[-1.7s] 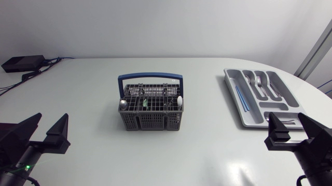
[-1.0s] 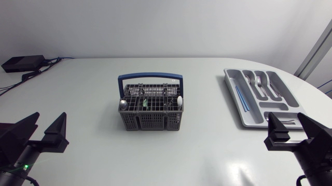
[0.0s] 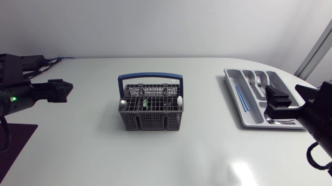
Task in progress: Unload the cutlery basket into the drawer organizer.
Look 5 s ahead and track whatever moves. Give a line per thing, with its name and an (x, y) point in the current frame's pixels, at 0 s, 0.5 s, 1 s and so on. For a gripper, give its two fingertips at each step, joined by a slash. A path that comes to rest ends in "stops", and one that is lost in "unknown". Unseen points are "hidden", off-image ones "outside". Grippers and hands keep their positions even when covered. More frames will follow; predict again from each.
small metal spoon: (126, 110) (126, 110) (126, 110) (126, 110) (125, 110) (125, 109) (125, 109) (122, 102) (122, 98) (138, 113) (153, 129)
robot's left gripper: (49, 91)/(76, 90) (74, 89)/(98, 91) (95, 101)/(115, 103) (108, 101)/(122, 104) (119, 106)/(126, 108) (125, 108)/(128, 110) (126, 106)/(126, 106) (124, 99)/(124, 99) (115, 87)/(116, 87) (128, 88)/(128, 88) (155, 125)/(155, 126)
robot's right gripper: (263, 88)/(295, 88) (245, 90)/(274, 86) (230, 101)/(252, 98) (213, 112)/(234, 106) (200, 122)/(220, 112) (196, 126)/(215, 116) (194, 126)/(213, 114) (193, 127)/(213, 115) (192, 128)/(211, 114) (192, 126)/(206, 107) (188, 146)/(196, 119)

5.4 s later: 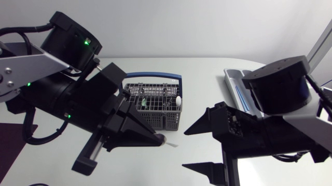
small metal spoon: (165, 141) (174, 147) (175, 147) (175, 146) (190, 142) (225, 130) (254, 117) (272, 109) (277, 115) (281, 121) (282, 122)
robot's left gripper: (160, 150)/(160, 151) (168, 157)/(168, 157) (169, 158)/(169, 158) (167, 135)/(166, 156) (149, 97)/(161, 112) (138, 93)/(154, 106) (129, 93)/(146, 107) (132, 90)/(150, 103) (135, 91)/(153, 101) (136, 94)/(154, 104) (134, 95)/(152, 104)
robot's right gripper: (182, 168)/(185, 135) (173, 166)/(174, 144) (172, 154)/(172, 151) (172, 154)/(172, 154) (186, 148)/(186, 148) (224, 139)/(224, 139) (252, 121)/(252, 121) (272, 115)/(272, 115) (289, 114)/(289, 114) (289, 122)/(289, 122) (292, 121)/(289, 111)

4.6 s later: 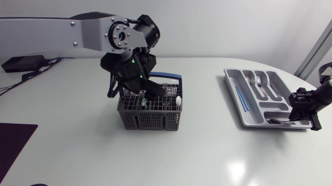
light green plastic spoon: (145, 107) (145, 107) (145, 107) (145, 107) (145, 107) (145, 107) (147, 106) (147, 104) (143, 99) (142, 92) (160, 102)
robot's left gripper: (136, 95)/(154, 104) (132, 94)/(150, 103) (131, 97)/(149, 106) (133, 99)/(151, 108) (134, 100)/(151, 109) (134, 101)/(151, 110) (134, 100)/(151, 109) (131, 94)/(149, 105) (126, 87)/(145, 100) (116, 74)/(137, 89) (135, 87)/(155, 101)
robot's right gripper: (290, 123)/(289, 121) (291, 119)/(288, 107) (271, 113)/(271, 96) (251, 122)/(252, 103) (230, 128)/(233, 107) (206, 131)/(212, 112) (202, 139)/(209, 120) (202, 143)/(208, 124) (202, 144)/(208, 125) (202, 138)/(209, 117) (198, 134)/(206, 111)

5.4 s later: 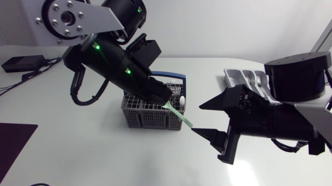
light green plastic spoon: (177, 114) (181, 116) (182, 118) (182, 118) (205, 121) (240, 126) (273, 119) (288, 119) stops
robot's left gripper: (154, 103)/(174, 113) (161, 109)/(180, 118) (163, 110)/(182, 119) (163, 107)/(183, 115) (152, 85)/(171, 89) (156, 90)/(175, 100) (156, 91)/(173, 105) (159, 92)/(175, 106) (162, 91)/(178, 106) (160, 94)/(175, 110) (162, 94)/(178, 110)
robot's right gripper: (191, 132)/(200, 109) (177, 129)/(184, 112) (176, 119)/(179, 114) (177, 120)/(177, 118) (197, 122)/(197, 121) (231, 127)/(231, 127) (266, 118)/(266, 118) (280, 121)/(280, 121) (284, 121)/(283, 118) (281, 124)/(282, 109) (261, 125)/(266, 106)

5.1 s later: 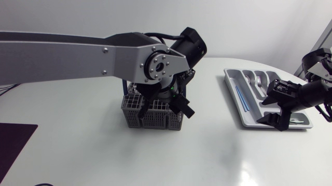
robot's left gripper: (163, 95)/(179, 111) (162, 95)/(178, 110) (163, 96)/(178, 111) (163, 98)/(178, 112) (163, 96)/(179, 110) (161, 92)/(177, 106) (158, 83)/(176, 97) (152, 72)/(173, 88) (162, 76)/(183, 92) (171, 92)/(193, 104) (177, 97)/(199, 106)
robot's right gripper: (257, 124)/(262, 106) (238, 131)/(245, 111) (222, 133)/(230, 113) (216, 136)/(224, 116) (214, 138)/(222, 118) (211, 139)/(220, 119) (210, 139)/(219, 119) (209, 132)/(219, 111) (204, 126)/(216, 103) (194, 121)/(207, 99) (185, 112)/(196, 95)

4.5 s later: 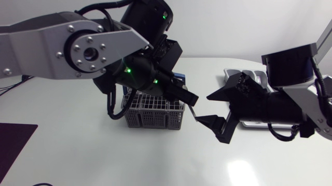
small metal spoon: (190, 103) hidden hidden hidden (216, 108) (244, 117) (272, 115) (288, 117) (287, 120) stops
robot's left gripper: (171, 92)/(193, 104) (177, 97)/(199, 106) (175, 94)/(197, 102) (171, 90)/(193, 95) (157, 75)/(178, 77) (160, 82)/(180, 85) (153, 83)/(172, 91) (156, 84)/(177, 93) (169, 87)/(184, 93) (174, 95)/(188, 100) (174, 102)/(187, 107)
robot's right gripper: (194, 121)/(207, 99) (185, 112)/(196, 95) (187, 104)/(189, 101) (189, 104)/(189, 104) (208, 108)/(208, 108) (237, 119)/(237, 119) (269, 112)/(269, 112) (283, 119)/(283, 118) (287, 124)/(286, 120) (288, 129)/(288, 111) (268, 123)/(267, 102)

